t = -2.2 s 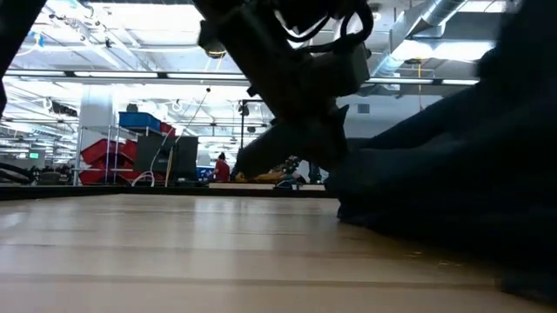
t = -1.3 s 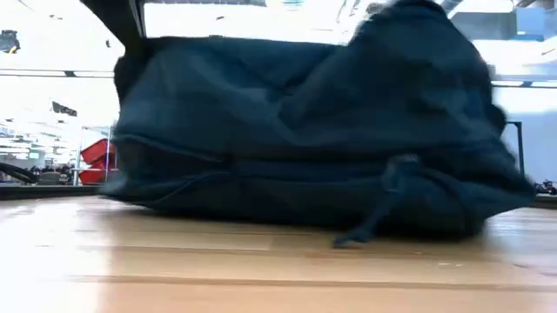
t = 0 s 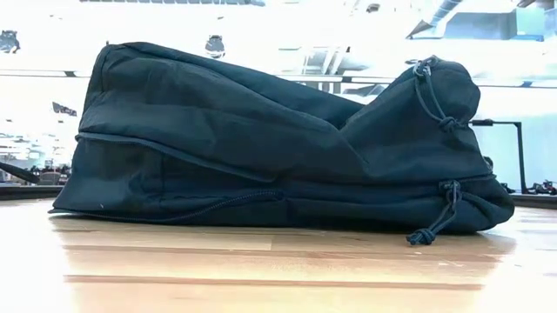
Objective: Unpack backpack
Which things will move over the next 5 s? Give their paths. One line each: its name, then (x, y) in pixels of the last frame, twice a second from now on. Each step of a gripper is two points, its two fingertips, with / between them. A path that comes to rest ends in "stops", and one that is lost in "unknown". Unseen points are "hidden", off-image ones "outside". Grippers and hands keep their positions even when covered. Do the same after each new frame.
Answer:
left gripper: outside outside outside (403, 19)/(430, 0) (422, 58)/(460, 9) (396, 83)/(456, 45) (406, 87)/(464, 37) (426, 121)/(482, 63) (424, 154)/(480, 107) (398, 156)/(453, 128) (450, 111)/(459, 108)
right gripper: outside outside (527, 27)/(555, 22) (495, 76)/(553, 79) (473, 109)/(529, 115) (454, 106)/(488, 118) (437, 117)/(454, 125) (428, 123)/(435, 129) (429, 123)/(436, 130) (426, 123)/(433, 130) (421, 125)/(428, 131)

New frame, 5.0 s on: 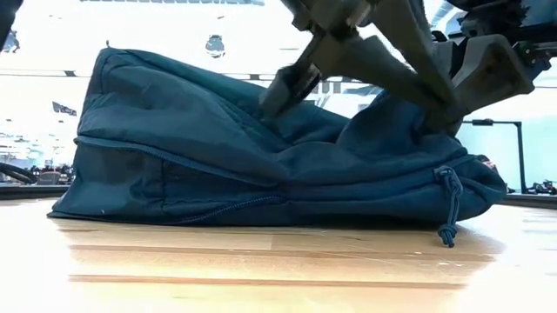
dark blue backpack: (276, 152) (278, 142) (309, 117) (338, 110) (337, 110) (336, 111) (336, 113) (335, 116) (335, 119) (332, 116) (330, 118)
left gripper: (450, 111)/(459, 108) (390, 0)/(397, 0) outside outside outside outside outside outside (438, 48)/(453, 41) outside outside
right gripper: (421, 125)/(428, 131) (432, 127)/(440, 131) (498, 96)/(507, 102) (527, 94)/(535, 100) (521, 94)/(530, 100) (516, 94)/(524, 100) (513, 94)/(522, 100) (512, 94)/(521, 100) (511, 94)/(520, 100) stops

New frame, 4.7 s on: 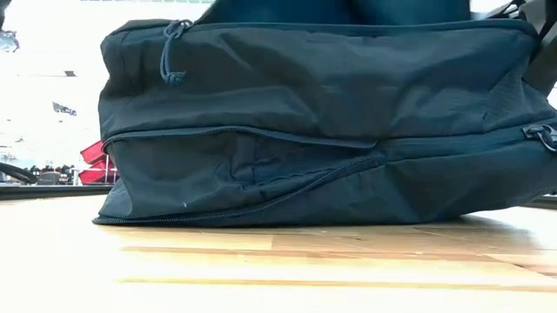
dark blue backpack: (331, 116) (329, 120) (325, 121) (321, 122) (318, 123) (324, 119) (329, 117) (330, 118) (332, 118) (335, 116) (334, 122)
left gripper: outside outside outside outside (173, 53)/(169, 45) (182, 38)/(181, 22) (190, 40)/(190, 22) (193, 38)/(193, 20) (193, 33)/(194, 15) (178, 0)/(178, 0) (164, 13)/(158, 0)
right gripper: (510, 94)/(519, 100) (507, 94)/(515, 100) (495, 90)/(504, 96) (484, 85)/(492, 91) (478, 79)/(489, 88) outside (283, 43)/(305, 48) (289, 30)/(314, 41) (300, 9)/(329, 30) outside (200, 22)/(213, 30)

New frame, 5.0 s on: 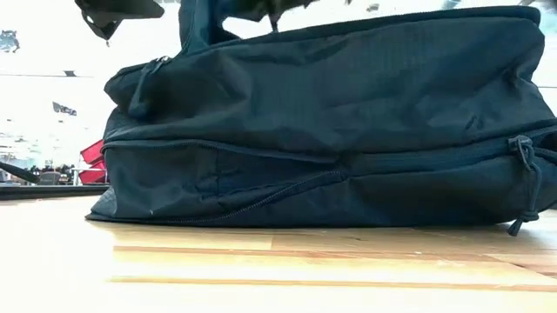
dark blue backpack: (334, 122) (334, 122) (335, 124) (335, 124) (335, 126) (335, 127) (335, 128) (335, 128) (343, 127) (357, 126) (368, 111)
left gripper: (164, 13)/(158, 0) (169, 20)/(167, 0) outside (212, 0)/(209, 0) (219, 22)/(211, 16) (214, 47)/(207, 39) (202, 39)/(201, 22) (147, 18)/(144, 2) (131, 85)/(133, 73) (161, 209)/(174, 196) (209, 176)/(222, 165)
right gripper: (200, 22)/(213, 30) (172, 55)/(185, 64) (184, 73)/(197, 82) (205, 71)/(218, 80) (200, 79)/(213, 88) (261, 70)/(277, 76) (333, 74)/(353, 78) (355, 106)/(382, 108) (370, 122)/(399, 122) (392, 122)/(418, 122) outside

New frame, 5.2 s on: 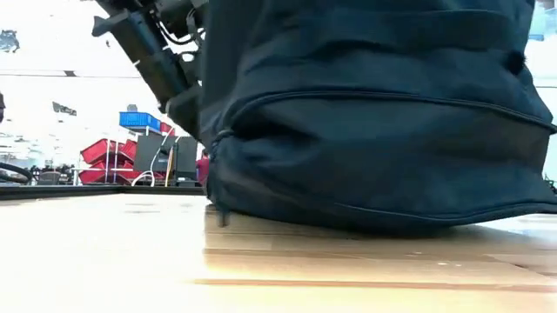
dark blue backpack: (372, 104) (366, 109) (368, 112) (371, 116) (374, 119) (377, 119) (379, 120) (380, 121) (375, 124) stops
left gripper: (231, 161)/(244, 150) (231, 78)/(239, 57) (190, 66)/(191, 40) (150, 53)/(142, 23) (110, 41)/(93, 6) (119, 43)/(108, 12) (129, 46)/(122, 17) (137, 49)/(134, 23) (136, 53)/(133, 30) (140, 50)/(137, 29) (146, 39)/(144, 15)
right gripper: outside (444, 87)/(470, 87) (397, 99)/(426, 99) (351, 110)/(383, 110) (305, 122)/(339, 122) (312, 122)/(341, 122) (320, 122)/(343, 122) (324, 119)/(342, 119) (315, 107)/(333, 107) (361, 87)/(379, 87) (400, 91)/(418, 91)

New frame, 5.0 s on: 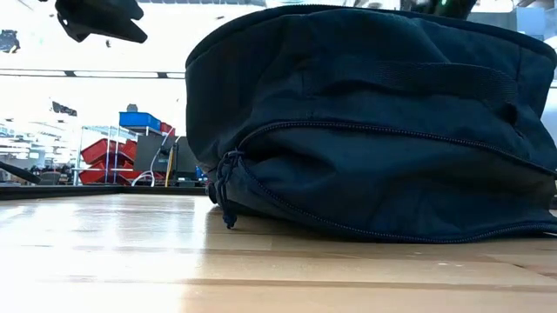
dark blue backpack: (374, 124) (374, 124) (374, 124) (374, 124) (369, 125) (364, 126) (344, 127) (270, 134) (283, 144) (292, 154) (292, 162)
translucent white mesh pouch: hidden hidden hidden hidden hidden hidden hidden hidden hidden (397, 85) (428, 113)
left gripper: (146, 39)/(144, 15) (144, 38)/(140, 12) (143, 39)/(140, 12) (143, 42)/(139, 16) (144, 40)/(138, 14) (145, 38)/(136, 12) (146, 36)/(134, 10) stops
right gripper: (400, 91)/(418, 91) outside outside (392, 100)/(418, 100) (382, 105)/(405, 105) (373, 109)/(393, 109) (358, 114)/(375, 114) (318, 117)/(335, 117) (368, 49)/(384, 49) (407, 30)/(423, 29) (428, 84)/(446, 81)

